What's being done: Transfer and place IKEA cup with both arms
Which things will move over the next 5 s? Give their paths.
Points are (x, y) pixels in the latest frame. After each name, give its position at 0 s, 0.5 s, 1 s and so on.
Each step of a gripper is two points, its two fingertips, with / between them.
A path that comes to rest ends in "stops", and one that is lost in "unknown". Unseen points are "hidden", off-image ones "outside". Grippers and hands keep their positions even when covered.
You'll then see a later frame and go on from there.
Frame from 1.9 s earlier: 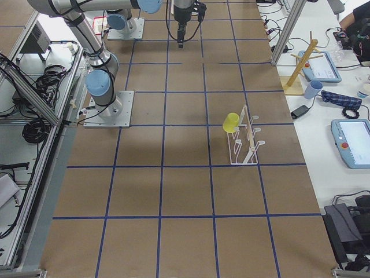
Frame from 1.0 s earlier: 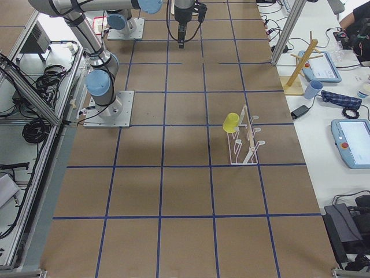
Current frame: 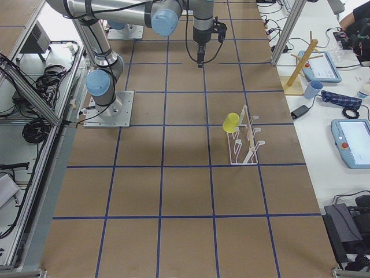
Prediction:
yellow plastic cup: (231, 123) (231, 123) (231, 123) (231, 123) (231, 123) (231, 123) (231, 123) (230, 122) (230, 121) (229, 120) (226, 109)
robot's right gripper: (202, 55)/(201, 68) (210, 73)/(209, 87) (215, 88)/(219, 102) (222, 99)/(228, 113) (226, 108)/(231, 122) (230, 111)/(233, 125) (231, 110)/(234, 124) (234, 111)/(237, 125) (234, 112)/(237, 125) (233, 114)/(236, 124) (234, 109)/(236, 119)

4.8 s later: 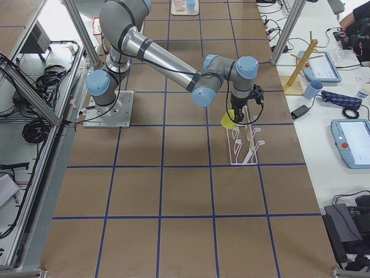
yellow plastic cup: (229, 119) (222, 92) (216, 64) (209, 36) (202, 18) (197, 6) hidden hidden hidden hidden hidden
robot's right gripper: (234, 112)/(236, 122) (234, 102)/(237, 113) (224, 71)/(227, 83) (215, 29)/(217, 42) (205, 8)/(207, 22) (199, 1)/(200, 15) outside/(198, 7) outside/(196, 4) stops

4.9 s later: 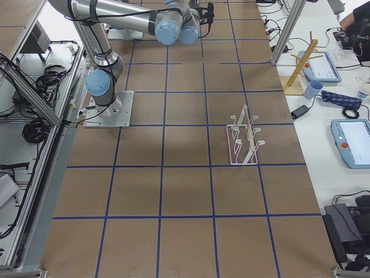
robot's left gripper: outside outside outside outside outside (197, 3)/(197, 3) outside outside outside outside outside
robot's right gripper: outside/(196, 2) outside/(196, 2) outside/(196, 3) outside/(197, 6) outside/(196, 18) (194, 12)/(190, 33) (191, 31)/(185, 49) (189, 41)/(185, 54) (187, 46)/(183, 56) (188, 45)/(185, 56) (190, 41)/(186, 53)

